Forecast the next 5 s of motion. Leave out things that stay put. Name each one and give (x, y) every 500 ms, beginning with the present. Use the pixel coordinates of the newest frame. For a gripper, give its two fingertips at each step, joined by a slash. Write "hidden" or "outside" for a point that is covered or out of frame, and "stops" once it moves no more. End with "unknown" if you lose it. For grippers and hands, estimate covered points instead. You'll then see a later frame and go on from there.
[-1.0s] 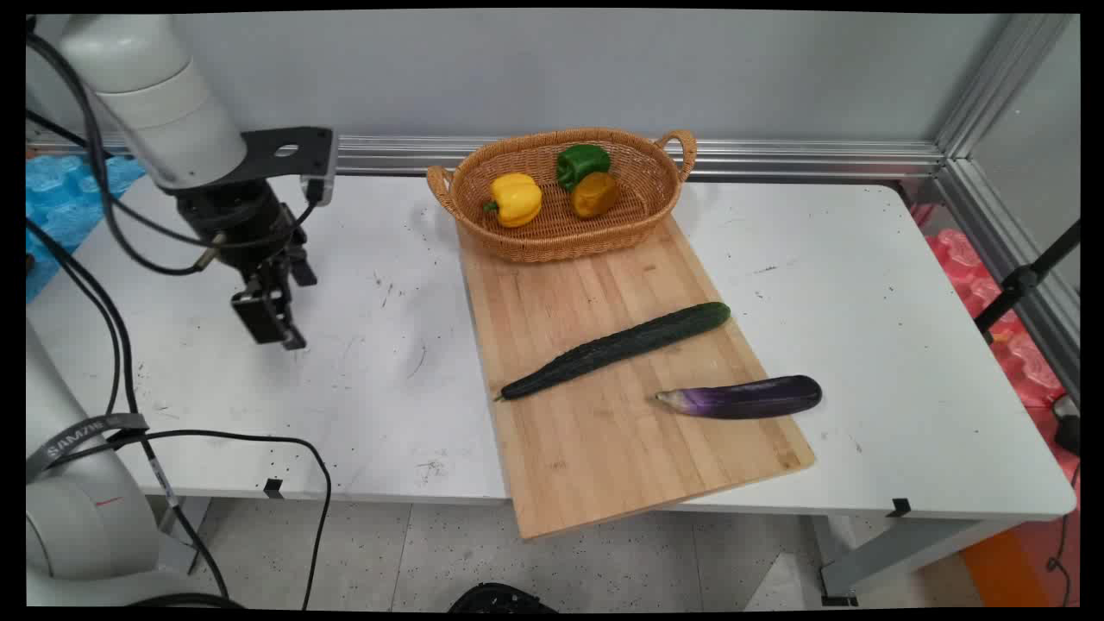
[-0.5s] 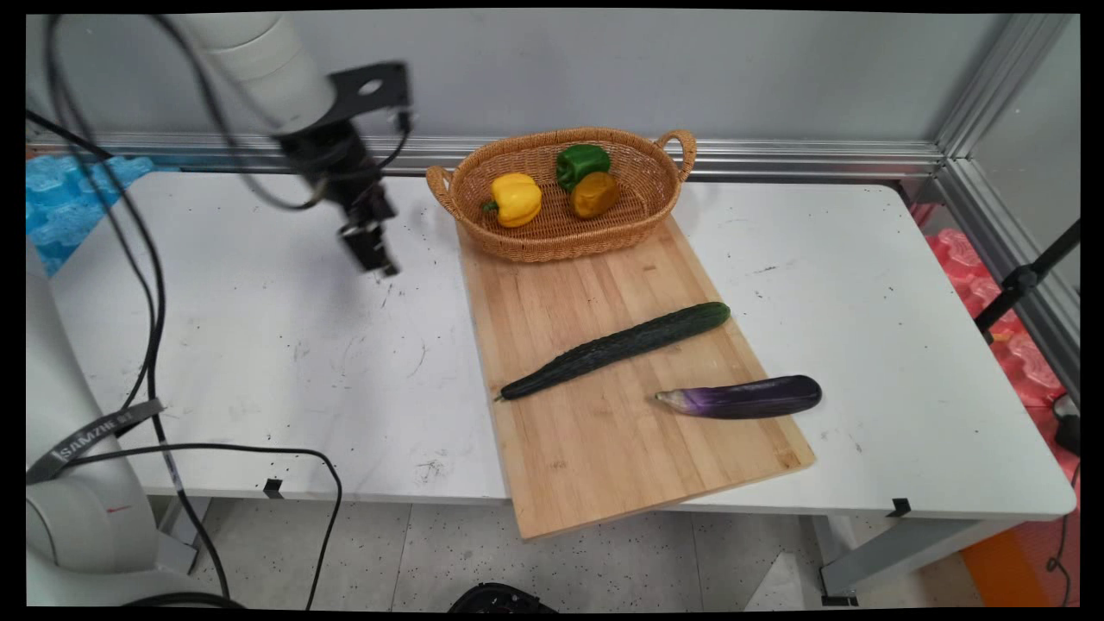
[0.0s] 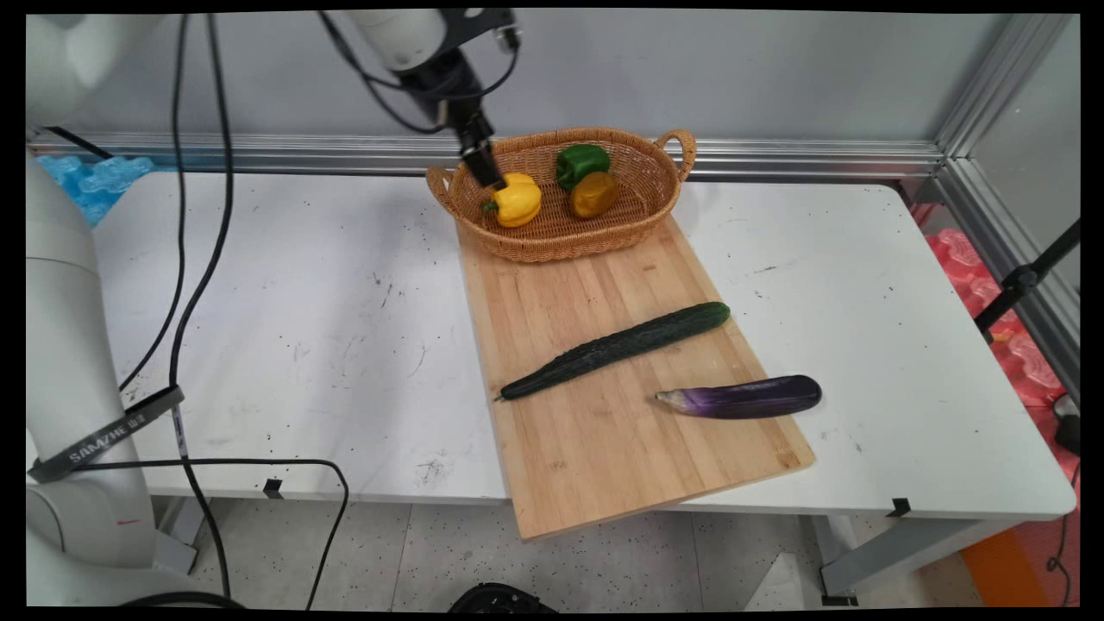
robot gripper: (499, 186)/(485, 138) (557, 177)/(540, 135) (578, 187)/(558, 146) (596, 200)/(575, 158) (611, 210)/(588, 168) (617, 214)/(596, 173) (625, 216)/(603, 174) (627, 212)/(605, 172) (625, 211)/(603, 172) stops

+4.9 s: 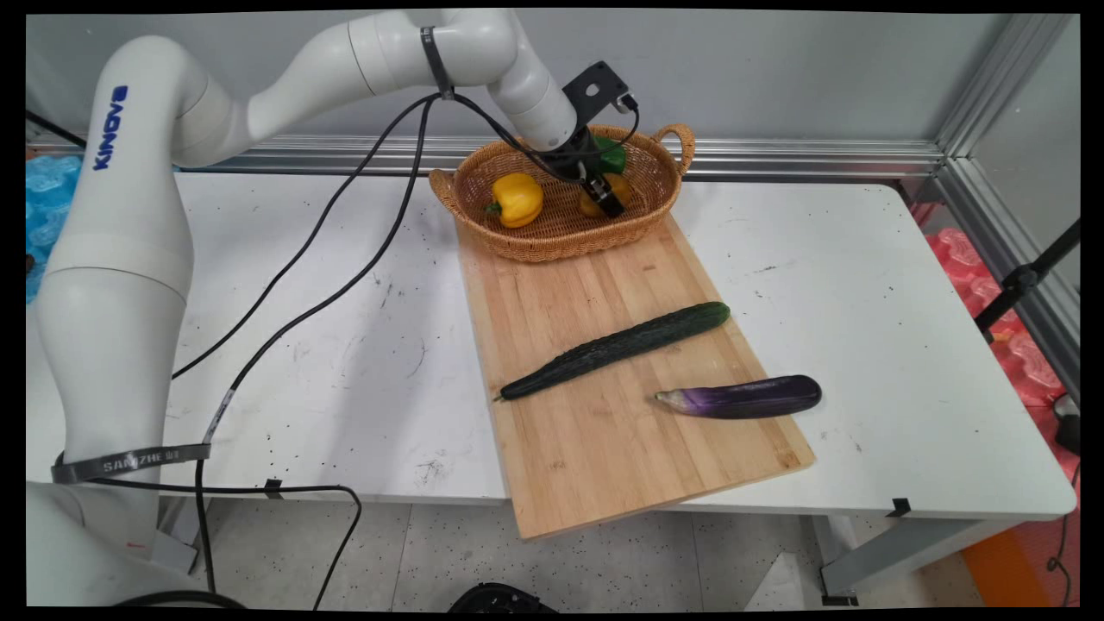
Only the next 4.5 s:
brown potato: (605, 195) (612, 195) (630, 176) (663, 163) (689, 194) (681, 252) (656, 309) (630, 355) (614, 388) (604, 411)
robot gripper: (618, 212)/(600, 178) (619, 210)/(609, 181) (637, 193)/(625, 165) (672, 181)/(659, 152) (695, 214)/(686, 182) (687, 273)/(678, 240) (656, 332)/(652, 297) (623, 378)/(624, 342) (604, 411)/(605, 374) (592, 433)/(593, 395)

